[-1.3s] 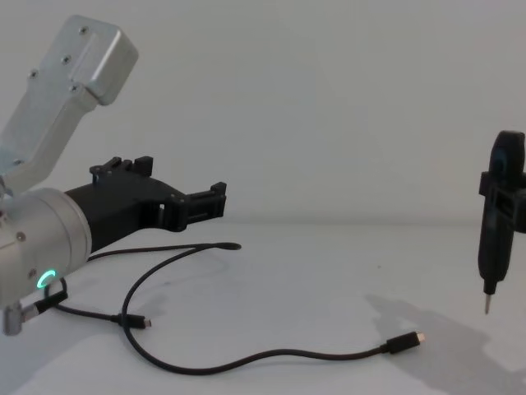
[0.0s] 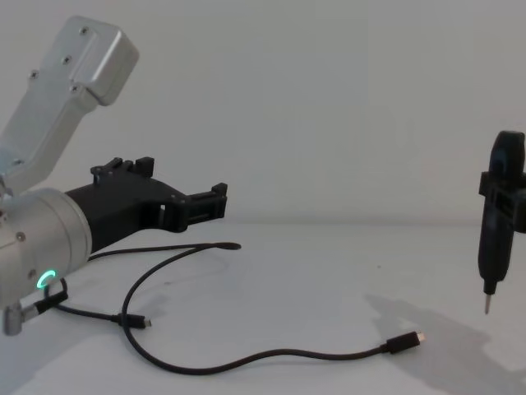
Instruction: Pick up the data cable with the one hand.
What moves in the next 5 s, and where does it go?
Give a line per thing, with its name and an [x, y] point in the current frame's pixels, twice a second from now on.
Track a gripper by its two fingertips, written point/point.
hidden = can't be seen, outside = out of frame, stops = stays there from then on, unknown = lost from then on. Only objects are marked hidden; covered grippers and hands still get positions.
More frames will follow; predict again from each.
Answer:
left gripper: [222, 193]/[148, 166] [239, 204]/[170, 173] [248, 231]/[190, 194] [257, 268]/[210, 226] [276, 298]/[235, 251] [286, 320]/[245, 271] [297, 343]/[256, 291] [304, 360]/[265, 309] [299, 356]/[272, 321] [293, 352]/[279, 332] [292, 343]/[286, 333]

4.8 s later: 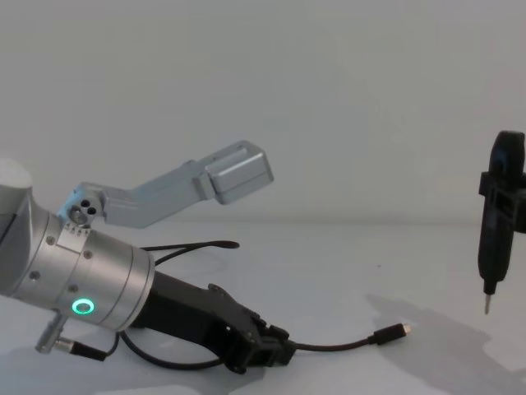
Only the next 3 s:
black data cable: [202, 309] [201, 301] [202, 288] [206, 274] [207, 269] stops
black voltage tester pen: [500, 213] [497, 191] [491, 158] [477, 124] [460, 118] [450, 121] [448, 121]
left gripper: [290, 349]/[284, 339] [296, 333]/[290, 324] [304, 309]/[299, 301] [313, 284]/[308, 275] [316, 276]/[311, 267] stops
right gripper: [486, 185]/[505, 181] [484, 163]/[503, 160] [479, 129]/[498, 128] [467, 94]/[486, 94] [452, 88]/[470, 89] [443, 92]/[461, 92] [440, 92]/[458, 93]

